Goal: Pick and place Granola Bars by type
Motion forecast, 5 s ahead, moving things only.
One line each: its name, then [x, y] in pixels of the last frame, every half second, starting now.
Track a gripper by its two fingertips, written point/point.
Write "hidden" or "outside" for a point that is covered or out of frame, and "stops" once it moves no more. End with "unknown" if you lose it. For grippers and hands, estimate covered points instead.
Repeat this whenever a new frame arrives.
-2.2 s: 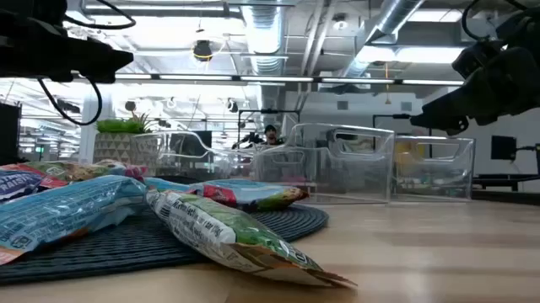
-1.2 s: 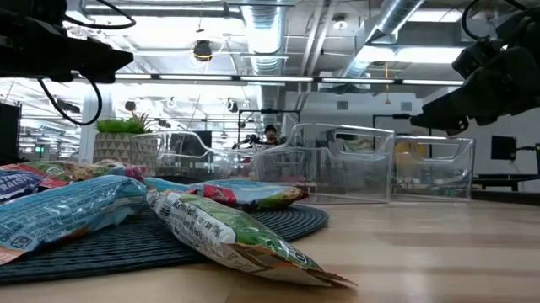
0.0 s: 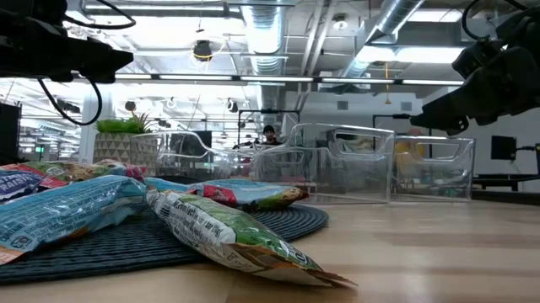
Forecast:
blue and red granola bar: [246, 195] [246, 195] [246, 195] [246, 195] [246, 195] [246, 195] [248, 196] [252, 187] [294, 131] [344, 13] hidden
robot's left gripper: [132, 59]/[109, 54] [132, 69]/[109, 58] [175, 71]/[165, 63] [226, 74]/[224, 60] [242, 126]/[250, 118] [231, 188]/[241, 192] [231, 203]/[240, 208] [237, 202]/[240, 204] [296, 153]/[299, 151] outside outside

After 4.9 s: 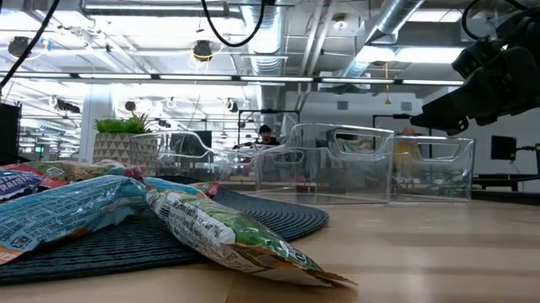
blue and red granola bar: hidden [314, 12] [257, 74] [235, 112] [217, 143] [207, 165] [198, 182] stops
robot's left gripper: outside [318, 24]/[321, 24] [249, 80]/[251, 84] [233, 112]/[234, 115] [199, 147]/[201, 148] [194, 149]/[198, 151] [211, 135]/[216, 137] [226, 77]/[223, 72] [156, 69]/[130, 59] [91, 101]/[36, 101] [97, 142]/[43, 149]

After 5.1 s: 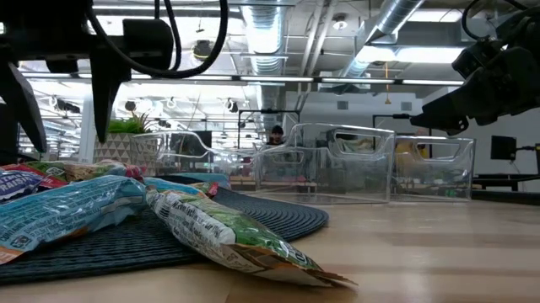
blue and red granola bar: [74, 174] [76, 177] [79, 178] [84, 173] [197, 92] [244, 74] [225, 100] [208, 129] [189, 158] [191, 166] [193, 173]
light blue granola bar: [64, 214] [71, 212] [78, 211] [82, 211] stops
robot's left gripper: [99, 144]/[45, 152] [109, 168]/[57, 177] [89, 179]/[65, 183] [93, 170]/[90, 171] [216, 79]/[215, 80] [255, 67]/[255, 67] [233, 90]/[233, 90] [211, 128]/[211, 128] [197, 150]/[197, 151] [202, 148]/[203, 150] [239, 101]/[239, 101]

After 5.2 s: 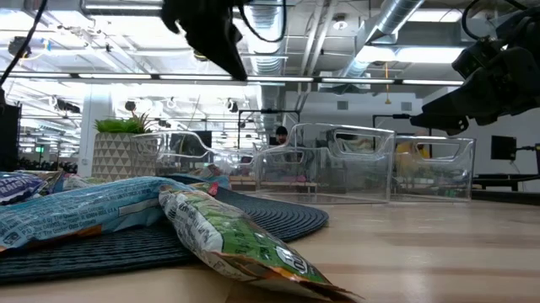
blue and red granola bar: [175, 189] [175, 189] [176, 190] [177, 191] [178, 192] [183, 190] [205, 178] [284, 91] [272, 89] [237, 107] [202, 125]
robot's left gripper: [244, 80]/[241, 78] [207, 48]/[193, 41] [205, 110]/[195, 109] [192, 178]/[183, 182] [187, 191]/[178, 196] [189, 191]/[184, 194] [221, 174]/[219, 175] [283, 70]/[282, 70] [272, 73]/[272, 73] [224, 93]/[224, 93] [202, 115]/[202, 115]

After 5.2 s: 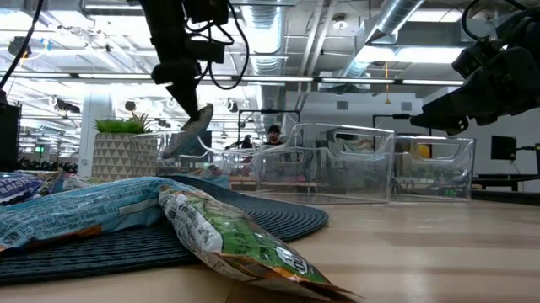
blue and red granola bar: [188, 132] [193, 173] [194, 181] stops
blue and red granola bar: [100, 187] [100, 187] [100, 187] [100, 187] [100, 187] [100, 187] [101, 187] [105, 185] [120, 160] [160, 119] [200, 96]
robot's left gripper: [195, 120]/[195, 120] [193, 120]/[192, 121] [202, 112]/[200, 113] [195, 78]/[184, 77] [129, 107]/[111, 105] [102, 162]/[82, 163] [91, 193]/[71, 197] [98, 201]/[84, 204] [100, 188]/[96, 188] [166, 122]/[164, 123] [209, 94]/[209, 94]

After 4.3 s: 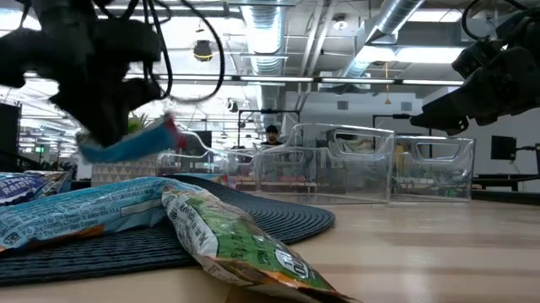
blue and red granola bar: [131, 142] [203, 85] [194, 113] [194, 136] [194, 159] [194, 178] stops
robot's left gripper: [125, 152]/[123, 152] [203, 94]/[203, 94] [192, 117]/[192, 118] [172, 133]/[173, 133] [173, 133]/[174, 135] [202, 111]/[201, 112] [180, 86]/[166, 82] [167, 149]/[150, 150] [171, 162]/[155, 166] [175, 175]/[149, 185] [169, 192]/[142, 203]

